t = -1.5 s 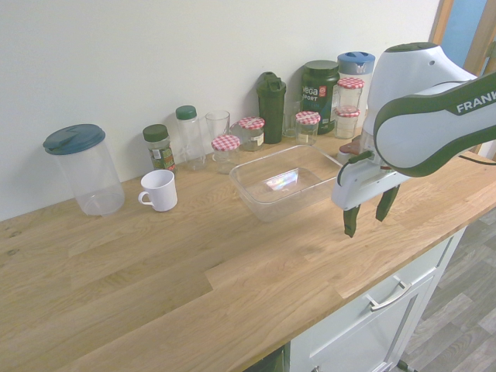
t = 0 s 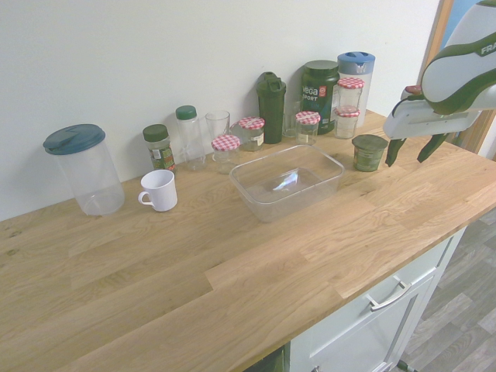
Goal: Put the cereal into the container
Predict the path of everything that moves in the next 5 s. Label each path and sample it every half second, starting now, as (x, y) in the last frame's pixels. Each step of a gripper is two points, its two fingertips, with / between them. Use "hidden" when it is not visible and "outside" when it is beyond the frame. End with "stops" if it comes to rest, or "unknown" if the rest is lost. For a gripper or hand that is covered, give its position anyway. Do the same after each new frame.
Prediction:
green cereal cup: (369, 153) (369, 153) (369, 153) (370, 153) (370, 152) (371, 149) (360, 112) (323, 128) (292, 157) (279, 171) (274, 176)
robot gripper: (388, 166)/(420, 161) (375, 167)/(406, 163) (361, 167)/(390, 165) (355, 166)/(384, 163) (353, 163)/(381, 161) (355, 159)/(381, 157) (343, 125)/(370, 122) (306, 143)/(335, 138) (278, 172)/(307, 165) (265, 186)/(293, 178) (262, 190)/(288, 182)

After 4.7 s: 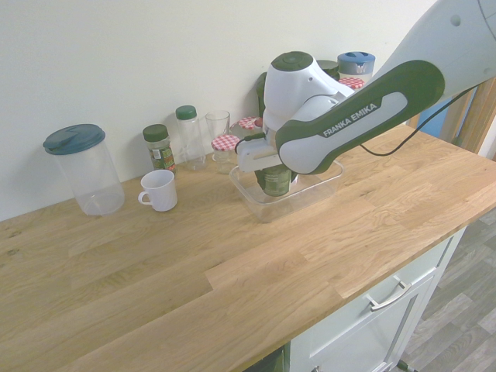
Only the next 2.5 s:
robot gripper: (263, 189)/(290, 181) (261, 191)/(288, 183) (261, 190)/(291, 181) (264, 189)/(296, 180) (270, 188)/(301, 179) (290, 179)/(324, 170)

